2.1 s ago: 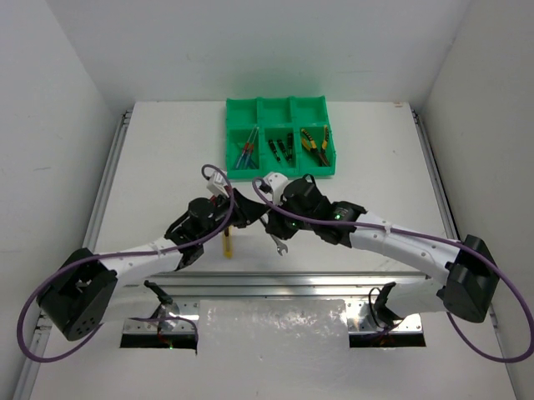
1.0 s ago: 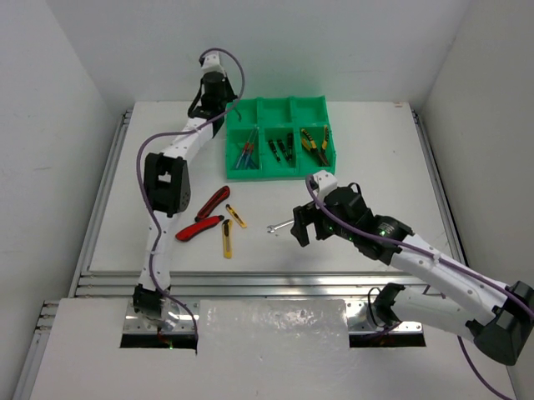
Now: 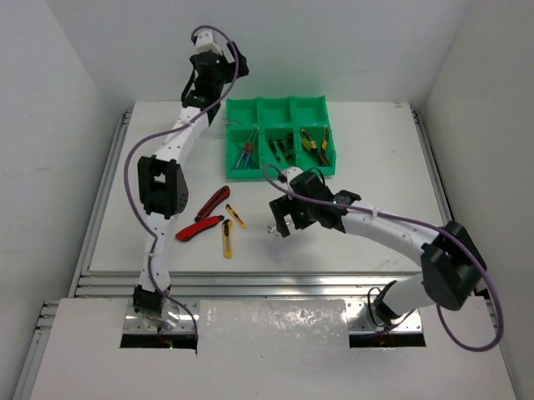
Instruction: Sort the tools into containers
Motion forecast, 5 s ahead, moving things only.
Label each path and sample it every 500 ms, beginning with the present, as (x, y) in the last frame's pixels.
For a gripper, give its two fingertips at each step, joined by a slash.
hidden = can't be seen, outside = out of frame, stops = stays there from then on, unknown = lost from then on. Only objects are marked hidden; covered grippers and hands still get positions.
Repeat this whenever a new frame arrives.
silver wrench: (289, 222) (289, 222) (289, 222) (289, 222) (289, 224) (289, 229) (285, 231) (275, 226) (263, 198) (243, 125) (233, 102)
robot's left gripper: (218, 65)/(242, 57) (190, 122)/(214, 107) (200, 150)/(226, 140) (189, 161)/(217, 153) (200, 181)/(226, 174) (226, 196)/(248, 188) (240, 199)/(260, 191) (263, 208)/(275, 202) (279, 203)/(279, 203) (228, 81)/(228, 81) (228, 85)/(228, 85)
robot's right gripper: (279, 228)/(303, 215) (279, 198)/(304, 192) (275, 210)/(300, 219) (289, 222)/(291, 223) (289, 221)/(289, 221) (289, 228)/(289, 228) (287, 228)/(287, 228) (273, 220)/(273, 220) (261, 223)/(280, 217) (293, 213)/(323, 207) (301, 218)/(330, 208)

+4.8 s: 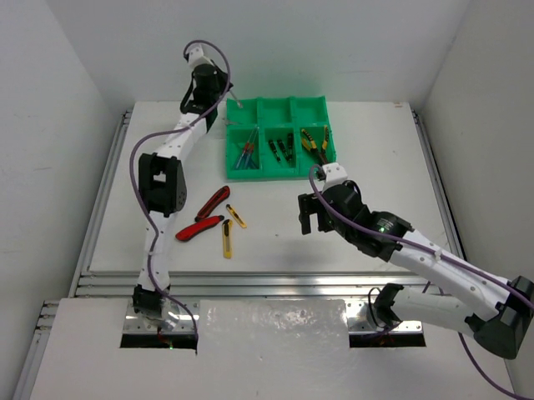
silver wrench: (231, 93) (236, 111) (241, 115) stops
small yellow box cutter: (236, 216) (236, 216) (236, 216) (236, 216) (236, 216) (238, 217) (255, 204) (286, 117) (279, 96) (278, 113) (277, 115)
robot's left gripper: (224, 74)/(225, 73) (231, 90)/(236, 87) (213, 85)/(229, 71) (188, 116)/(212, 100) (150, 164)/(175, 148) (152, 196)/(181, 184) (150, 194)/(180, 184) (159, 194)/(189, 185) (164, 193)/(193, 187) (168, 194)/(197, 188) (209, 220)/(235, 214)
robot's right gripper: (300, 216)/(330, 208) (299, 218)/(327, 208) (297, 221)/(325, 210) (278, 225)/(305, 214) (236, 213)/(247, 207) (235, 217)/(240, 214) (255, 221)/(255, 221) (290, 114)/(290, 114) (279, 92)/(280, 92) (271, 108)/(286, 105) (291, 104)/(316, 100)

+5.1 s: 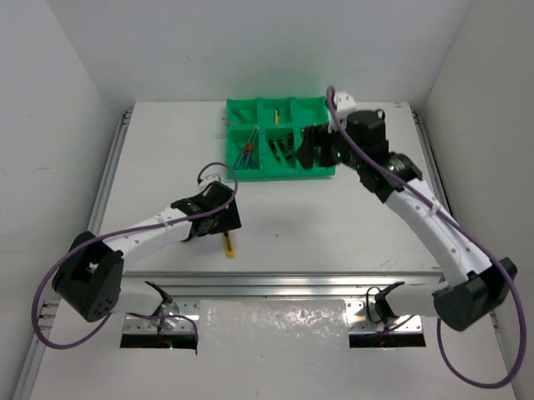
large yellow box cutter: (227, 238) (230, 238) (251, 202) (267, 135) (263, 84) (276, 95) (275, 116) stops
red utility knife: hidden hidden hidden (199, 228) (199, 228) (199, 228) (199, 228) (199, 228) (199, 228) (203, 232) (216, 241)
robot's left gripper: (215, 229)/(236, 224) (223, 239)/(235, 237) (244, 241)/(248, 240) (271, 100)/(274, 98) (258, 77)/(261, 76) (266, 89)/(280, 82) (258, 84)/(282, 77) (202, 153)/(231, 159) (195, 215)/(220, 226) (197, 225)/(219, 234) (219, 240)/(225, 243)
robot's right gripper: (296, 151)/(321, 145) (302, 203)/(325, 197) (305, 202)/(329, 195) (310, 202)/(337, 196) (311, 204)/(338, 198) (310, 203)/(337, 197) (307, 207)/(333, 201) (305, 212)/(330, 203) (300, 216)/(323, 205) stops

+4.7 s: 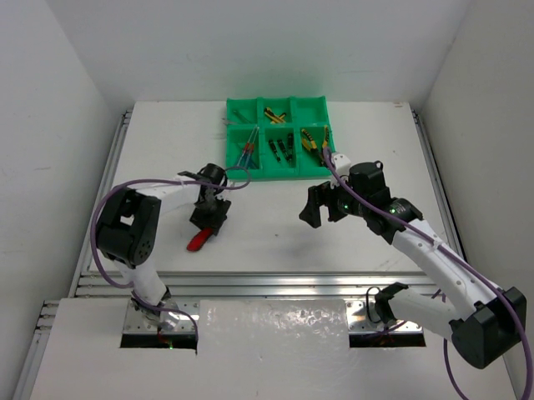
red utility knife: (205, 234) (222, 244) (263, 202) (285, 186) (289, 178) (300, 131) (309, 92) (311, 106) (312, 114) stops
red and black utility knife: hidden (214, 202) (214, 202) (214, 202) (214, 202) (214, 202) (214, 202) (214, 202) (214, 202) (214, 202) (229, 221)
robot's left gripper: (206, 230)/(216, 234) (222, 244)/(229, 247) (262, 196)/(269, 195) (288, 180)/(293, 179) (283, 183)/(296, 179) (210, 159)/(237, 153) (214, 193)/(240, 192) (218, 192)/(244, 192) (202, 183)/(229, 178) (207, 206)/(223, 203) (224, 218)/(231, 218)
robot's right gripper: (300, 215)/(322, 204) (299, 216)/(321, 205) (283, 220)/(301, 212) (274, 201)/(285, 198) (283, 196)/(286, 195) (304, 112)/(307, 112) (307, 96)/(310, 97) (306, 104)/(318, 106) (303, 91)/(324, 94) (286, 188)/(308, 180) (283, 196)/(302, 189)

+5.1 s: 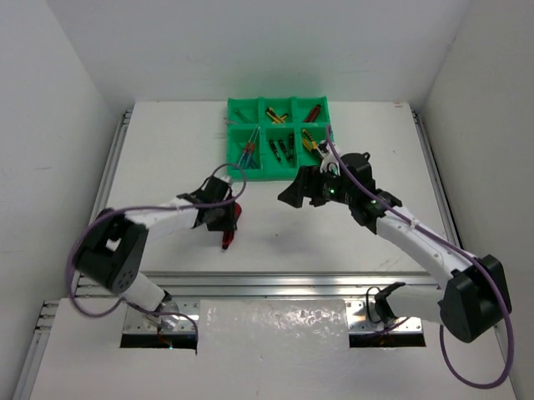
red and black utility knife: (232, 225) (255, 216) (272, 201) (313, 108) (314, 100) (313, 109) (313, 113) stops
robot's left gripper: (229, 229)/(236, 229) (266, 219)/(271, 220) (263, 205)/(280, 206) (225, 188)/(250, 197) (225, 213)/(249, 222) (225, 212)/(249, 222) (224, 211)/(248, 221) (224, 210)/(248, 221) (204, 201)/(231, 205) (148, 171)/(179, 162) (130, 187)/(161, 175)
robot's right gripper: (280, 196)/(299, 193) (268, 194)/(283, 199) (269, 190)/(272, 191) (317, 89)/(320, 91) (313, 86)/(317, 86) (310, 96)/(313, 97) (311, 104)/(314, 104) (299, 92)/(321, 98) (308, 72)/(334, 75) (339, 134)/(374, 131) (363, 208)/(396, 205)

